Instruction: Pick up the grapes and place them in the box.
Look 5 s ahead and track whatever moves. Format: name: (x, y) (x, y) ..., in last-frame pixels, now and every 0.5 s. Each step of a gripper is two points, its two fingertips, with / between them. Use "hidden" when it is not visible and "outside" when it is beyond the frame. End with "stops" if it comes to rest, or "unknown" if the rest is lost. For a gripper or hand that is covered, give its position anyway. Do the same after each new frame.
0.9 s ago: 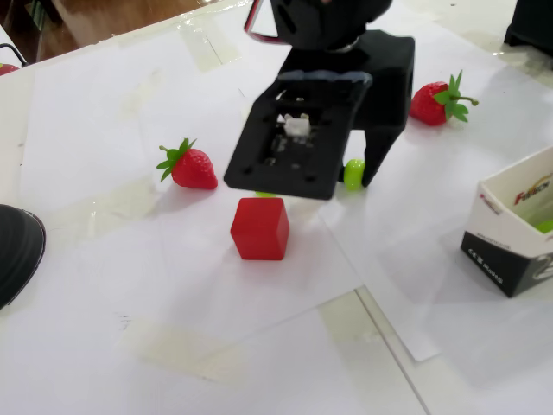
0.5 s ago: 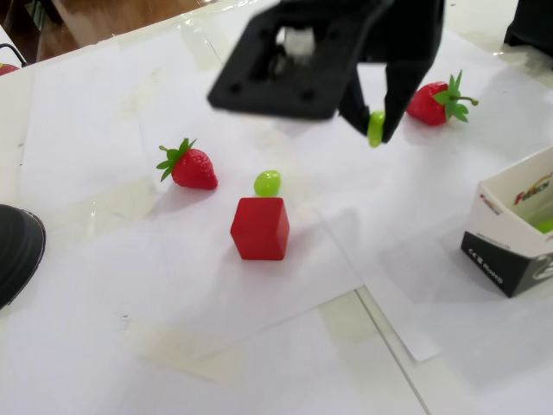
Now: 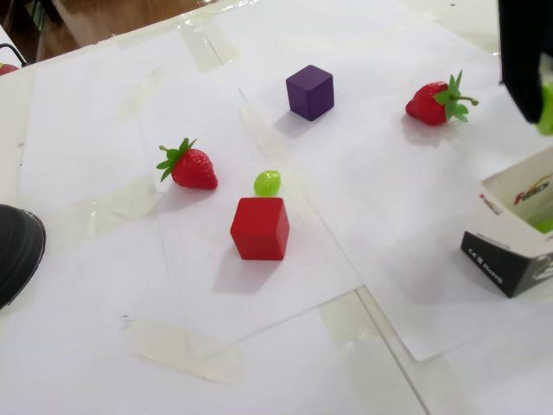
green grape: (267, 184) (267, 184) (267, 184) (267, 184) (267, 184) (272, 184) (352, 79) (498, 104) hidden (543, 210) (539, 211)
black robot gripper: (534, 123)/(551, 131) (498, 163)/(551, 185) (371, 126)/(436, 146) (256, 159)/(295, 183) (250, 174)/(280, 196) (261, 179)/(279, 199) (340, 82)/(365, 99) (486, 111)/(505, 125) (549, 166)/(551, 180) (529, 180)/(551, 199) (473, 123)/(546, 142)

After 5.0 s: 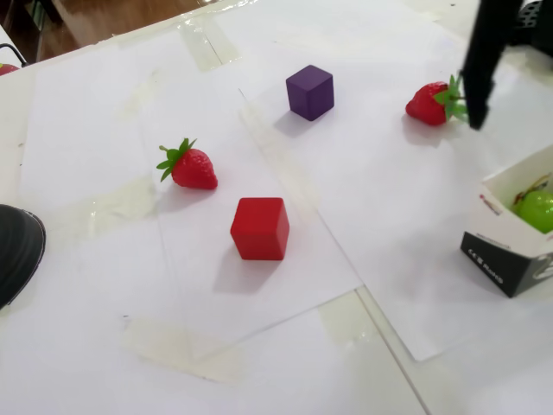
black robot gripper: (475, 129)/(551, 149) (443, 50)/(446, 54) (455, 85)/(461, 91) (448, 89)/(455, 96) (446, 90)/(454, 97) (446, 89)/(455, 97) (448, 89)/(457, 97) stops

